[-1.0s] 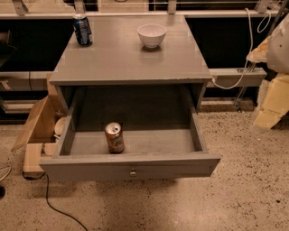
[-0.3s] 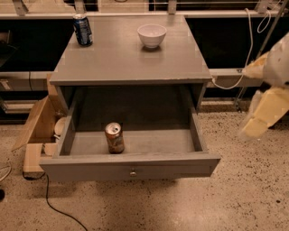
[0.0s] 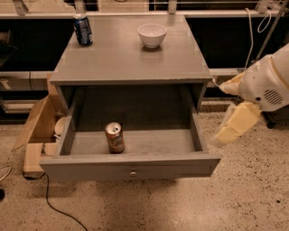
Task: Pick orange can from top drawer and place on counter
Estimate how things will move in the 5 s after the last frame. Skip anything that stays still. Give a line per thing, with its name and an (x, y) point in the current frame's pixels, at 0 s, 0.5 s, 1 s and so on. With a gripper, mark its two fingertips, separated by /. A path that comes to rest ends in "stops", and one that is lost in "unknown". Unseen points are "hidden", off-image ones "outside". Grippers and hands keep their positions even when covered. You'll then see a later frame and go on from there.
robot gripper with yellow fingers: (212, 143)/(220, 87) (188, 141)/(201, 92) (168, 142)/(183, 97) (150, 144)/(166, 102) (132, 146)/(148, 106) (123, 144)/(139, 108) (122, 144)/(138, 107) (115, 145)/(130, 107) (107, 145)/(122, 107) (106, 144)/(121, 109) (105, 142)/(117, 113)

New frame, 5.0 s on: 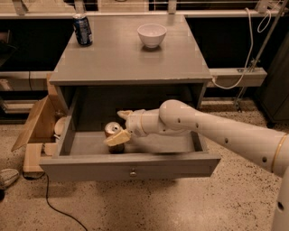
orange can: (115, 138) (117, 131) (119, 127) (128, 105) (139, 77) (142, 72) (142, 57) (141, 42) (141, 45) (144, 49) (145, 51)
robot gripper with yellow fingers: (105, 142)/(117, 113) (108, 134)/(115, 117) (109, 130)/(117, 114) (119, 108)/(126, 90) (131, 80)/(138, 59) (135, 76)/(142, 54) (133, 58)/(142, 39) (131, 42)/(142, 25) (131, 43)/(140, 31) (133, 46)/(143, 35) (133, 46)/(147, 33)

